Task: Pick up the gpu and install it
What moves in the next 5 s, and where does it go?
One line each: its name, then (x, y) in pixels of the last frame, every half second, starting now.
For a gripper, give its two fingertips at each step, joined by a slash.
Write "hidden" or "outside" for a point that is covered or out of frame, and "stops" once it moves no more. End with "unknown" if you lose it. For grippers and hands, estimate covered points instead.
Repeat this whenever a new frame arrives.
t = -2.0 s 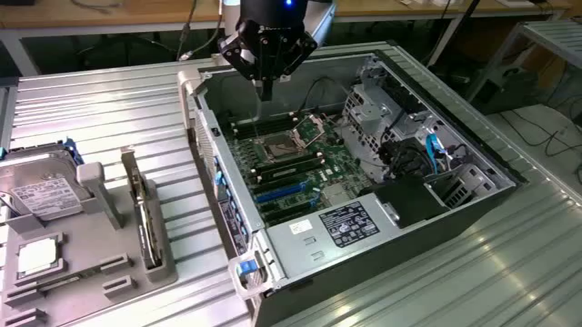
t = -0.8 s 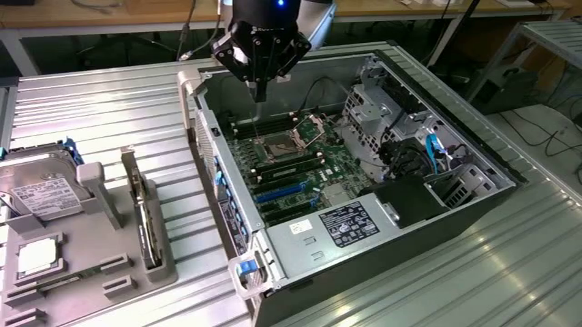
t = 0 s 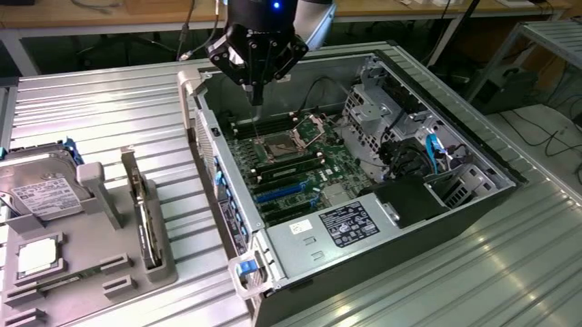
gripper: (256, 101)/(256, 101) (255, 104)/(254, 104) (256, 106)/(255, 106) (256, 109)/(256, 109) (256, 112)/(256, 112) (255, 115)/(254, 115) (254, 117)/(254, 117) (253, 119)/(252, 119) (252, 121)/(252, 121) (251, 123)/(251, 123) (250, 126)/(249, 126)

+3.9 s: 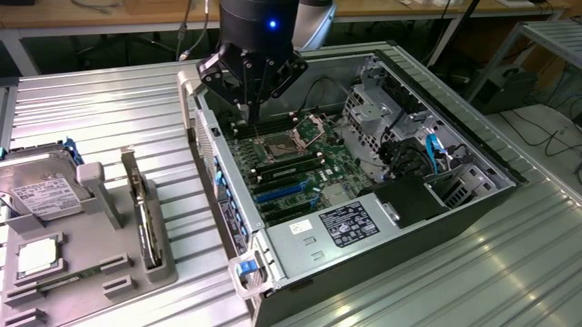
gripper: (252, 120)/(252, 120) (251, 123)/(251, 123) (250, 125)/(250, 125) (249, 127)/(249, 127) (248, 129)/(248, 129) (247, 131)/(247, 131) (246, 134)/(245, 134) (243, 137)/(243, 137) (238, 139)/(237, 139) (232, 141)/(232, 141) (227, 143)/(227, 143)

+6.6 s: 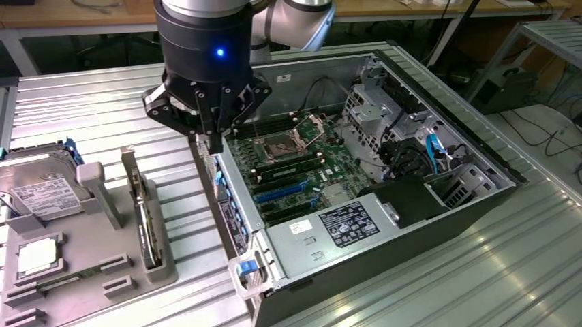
gripper: (215, 149)/(214, 149) (210, 151)/(209, 151) (205, 153)/(204, 153) (200, 155)/(200, 155) (195, 157)/(195, 157) (191, 159)/(190, 159) (185, 162)/(184, 162) (180, 164)/(180, 164) (177, 166)/(177, 166) (174, 168)/(173, 168) (171, 170)/(171, 170)

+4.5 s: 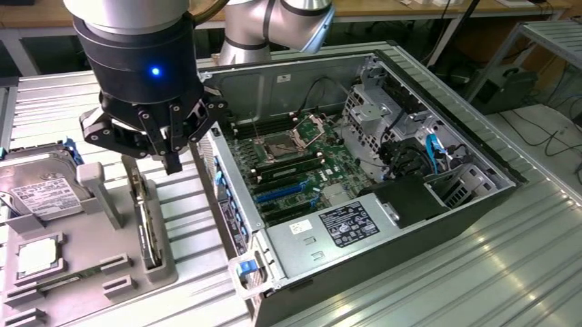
gripper: (174, 168)/(173, 168) (171, 170)/(171, 170) (167, 172)/(167, 172) (164, 175)/(163, 175) (160, 177)/(159, 177) (154, 180)/(154, 181) (149, 184)/(148, 184) (146, 182)/(146, 182) (144, 181)/(144, 181) (143, 184)/(142, 184) (142, 187)/(142, 187)

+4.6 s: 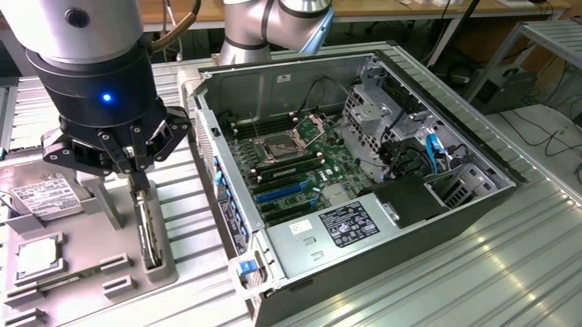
gripper: (143, 185)/(142, 185) (142, 187)/(142, 187) (141, 182)/(140, 182) (132, 184)/(131, 184) (131, 182)/(131, 182) (129, 181)/(129, 181) (128, 182)/(127, 182) (128, 182)/(127, 182) (128, 182)/(127, 182) (131, 181)/(124, 183) (139, 179)/(115, 185)

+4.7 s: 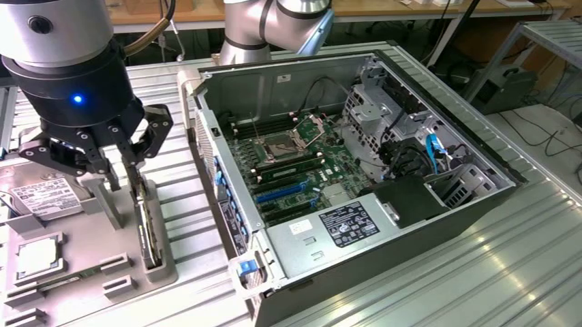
gripper: (137, 180)/(118, 185) (144, 177)/(110, 186) (149, 176)/(104, 189) (150, 177)/(104, 189) (150, 177)/(104, 189) (150, 178)/(105, 190) (151, 180)/(106, 192) (153, 183)/(109, 195) (154, 187)/(111, 199) (154, 192)/(112, 204) (153, 196)/(110, 207)

